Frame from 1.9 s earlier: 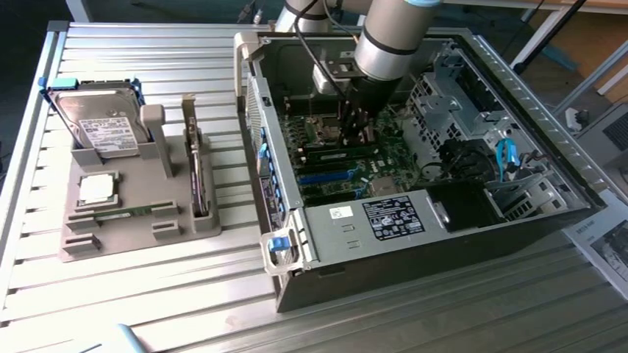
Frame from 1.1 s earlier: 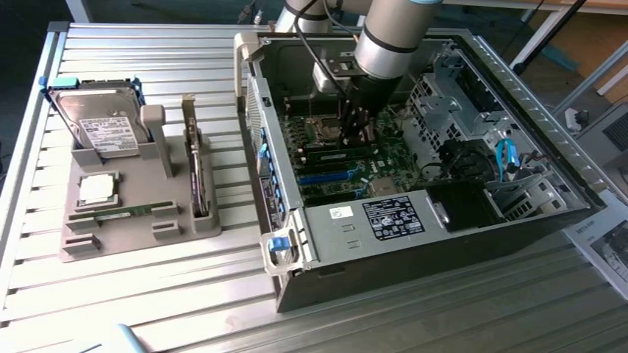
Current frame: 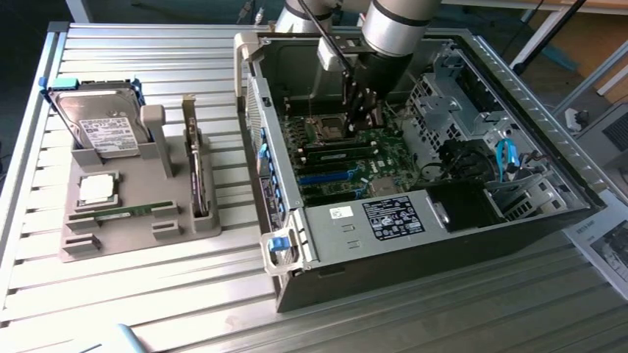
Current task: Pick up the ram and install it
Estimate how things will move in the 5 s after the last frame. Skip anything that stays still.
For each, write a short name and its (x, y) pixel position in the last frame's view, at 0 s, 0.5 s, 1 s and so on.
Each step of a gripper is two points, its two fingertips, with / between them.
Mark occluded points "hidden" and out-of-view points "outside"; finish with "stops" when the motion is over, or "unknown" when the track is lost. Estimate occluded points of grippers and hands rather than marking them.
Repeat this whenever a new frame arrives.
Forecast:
black robot gripper: (347, 134)/(351, 133) (342, 136)/(346, 135) (337, 137)/(341, 136) (332, 138)/(336, 137) (328, 140)/(332, 139) (327, 144)/(331, 143) (326, 145)/(330, 144) stops

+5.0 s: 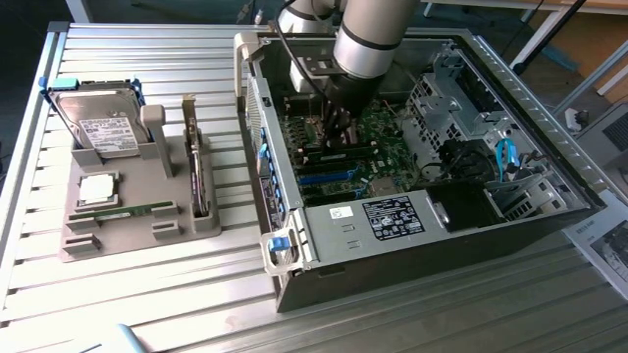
black robot gripper: (325, 150)/(329, 149) (328, 142)/(332, 141) (332, 134)/(336, 133) (342, 128)/(346, 127) (356, 127)/(360, 126) (365, 127)/(368, 126) stops

